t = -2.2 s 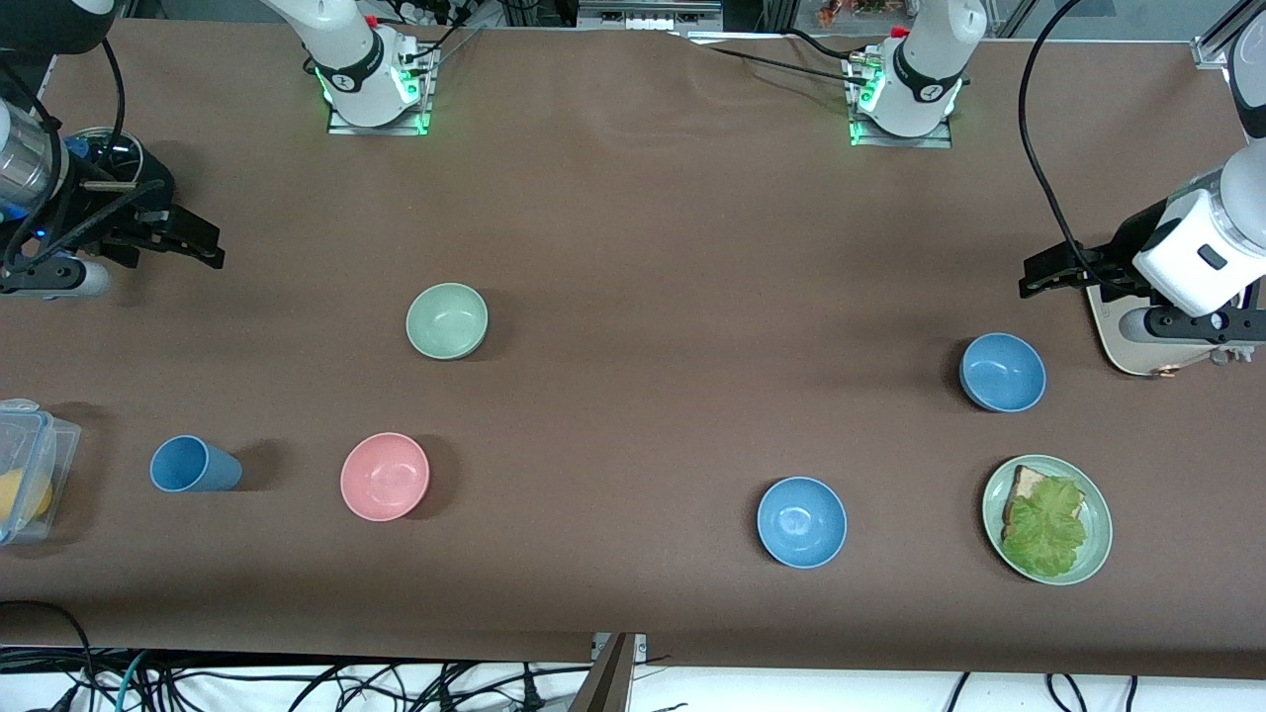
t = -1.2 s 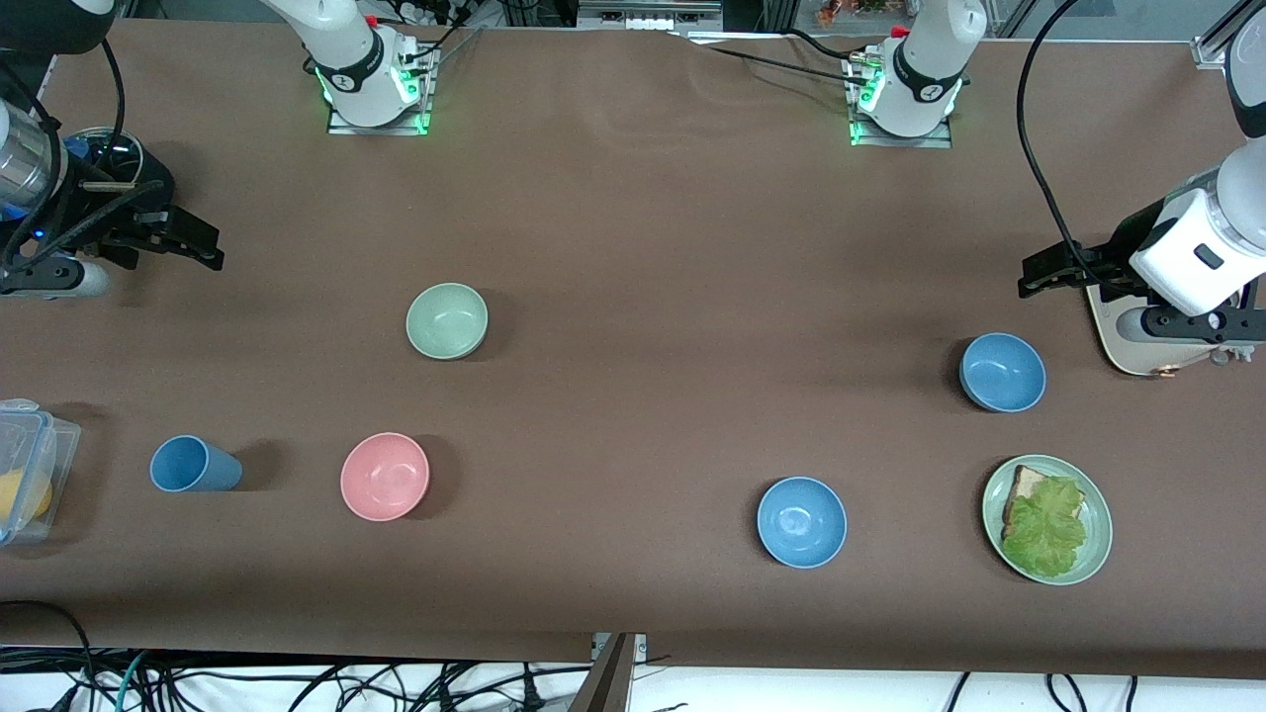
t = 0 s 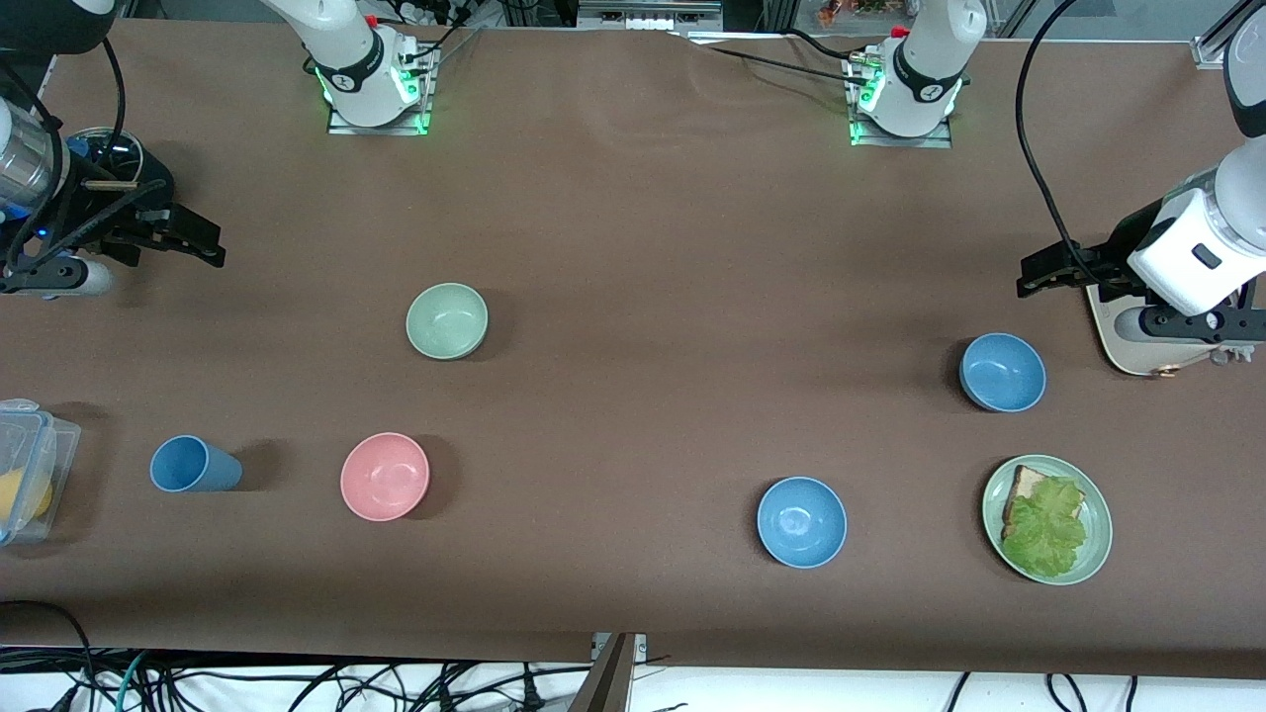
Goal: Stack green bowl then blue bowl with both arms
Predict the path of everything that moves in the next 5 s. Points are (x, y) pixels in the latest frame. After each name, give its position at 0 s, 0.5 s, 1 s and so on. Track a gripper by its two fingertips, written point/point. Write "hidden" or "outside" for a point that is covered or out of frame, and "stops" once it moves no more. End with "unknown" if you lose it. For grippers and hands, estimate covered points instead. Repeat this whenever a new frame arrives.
green bowl: (447, 320) (447, 320) (447, 320) (447, 320) (447, 320) (447, 320) (450, 320) (454, 320) (457, 320) (547, 320) (636, 320)
robot's right gripper: (141, 259)/(218, 260) (142, 259)/(219, 259) (142, 258)/(219, 259) (141, 258)/(219, 259) (178, 268)/(254, 266) (263, 309)/(327, 306) (356, 310)/(408, 306) (400, 315)/(444, 313) (420, 320)/(433, 320) (461, 325)/(463, 325) (632, 316)/(635, 317)

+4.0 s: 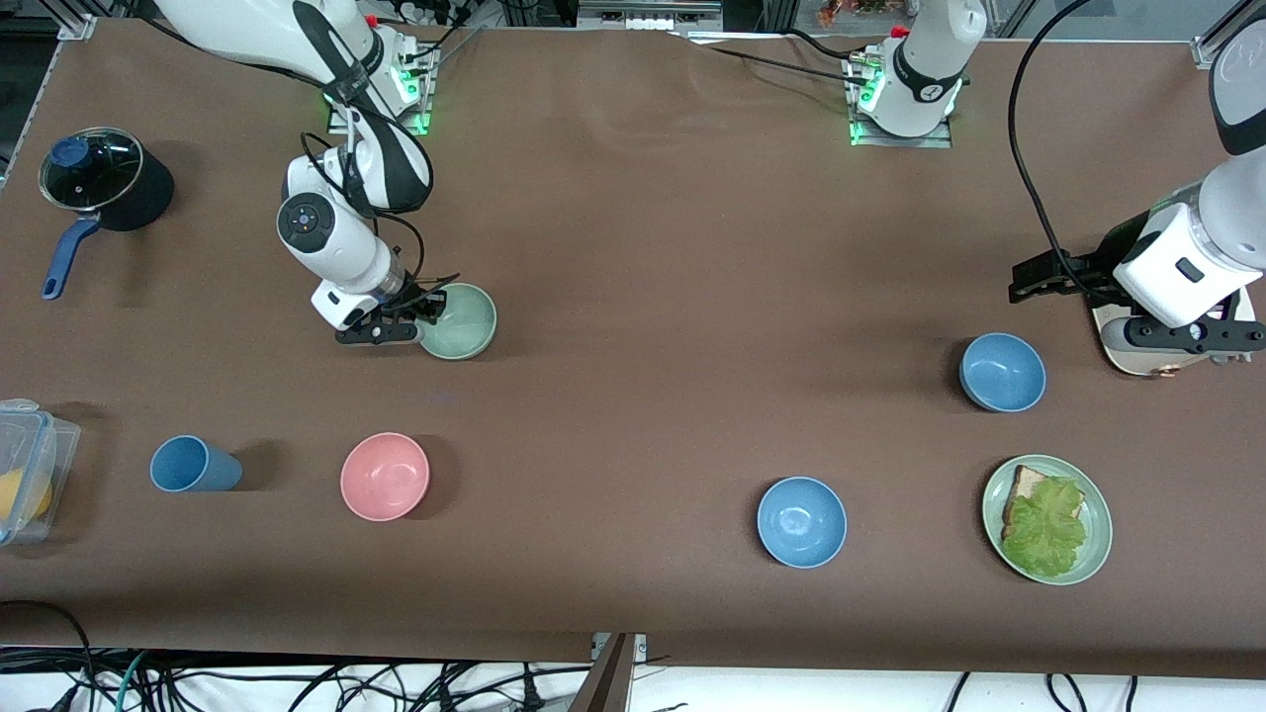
green bowl: (457, 320) (547, 320) (636, 320) (674, 324) (655, 330) stops
blue bowl: (1003, 372) (1003, 372) (1003, 372) (1003, 372) (1003, 372) (1003, 372) (1003, 372) (1003, 372) (1003, 372) (1001, 374) (970, 386)
robot's left gripper: (1013, 294)/(1087, 298) (1013, 295)/(1087, 298) (1012, 295)/(1087, 299) (1012, 295)/(1086, 299) (999, 297)/(1071, 301) (1014, 325)/(1077, 338) (1029, 351)/(1079, 361) (1018, 373)/(1063, 378) (1010, 381)/(1049, 386) (1020, 383)/(1033, 385) (1022, 393)/(1024, 394)
robot's right gripper: (420, 320)/(433, 320) (461, 325)/(463, 325) (632, 316)/(635, 317) (619, 332)/(644, 338) (475, 357)/(531, 369) (320, 346)/(384, 353) (242, 307)/(309, 310) (192, 274)/(261, 276) (181, 271)/(250, 274) (155, 269)/(226, 274) (120, 267)/(194, 274)

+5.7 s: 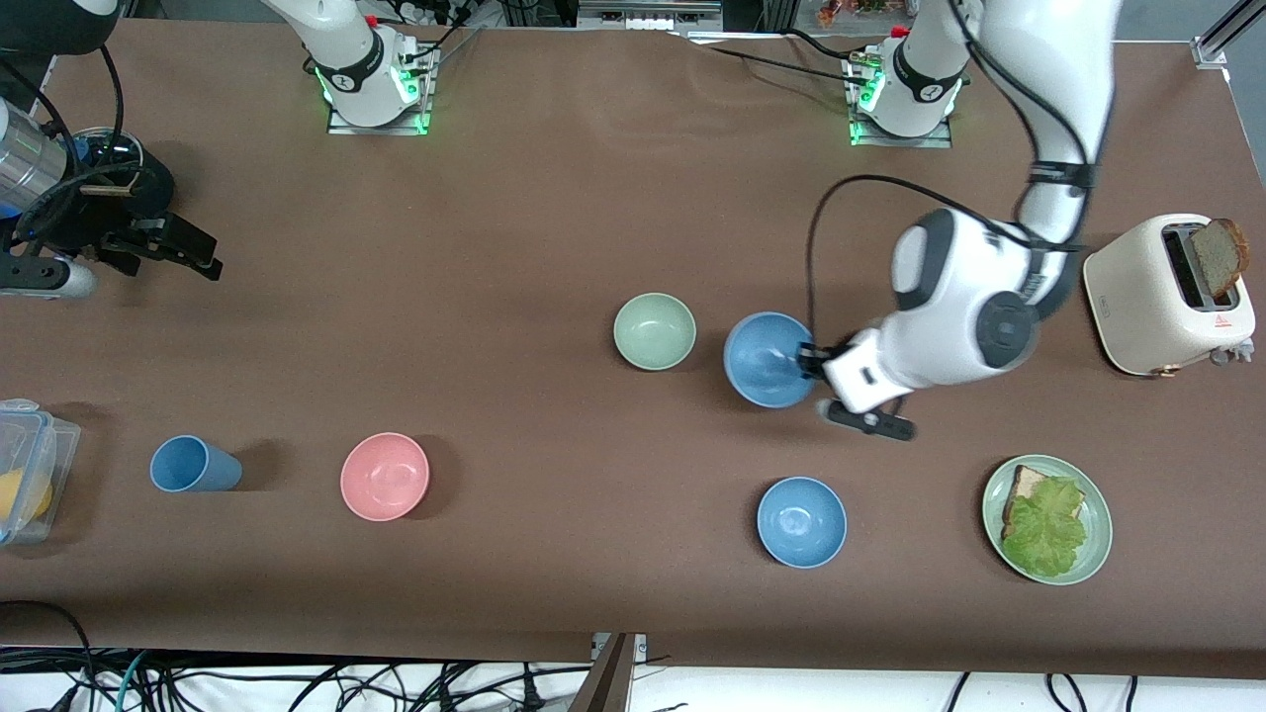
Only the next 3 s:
blue bowl: (769, 360) (672, 334) (650, 323) stops
robot's left gripper: (806, 371)/(809, 372) (706, 345)/(709, 345) (683, 334)/(686, 334) (680, 332)/(683, 333) (679, 338)/(710, 348) (741, 345)/(802, 361) (923, 319)/(993, 326)

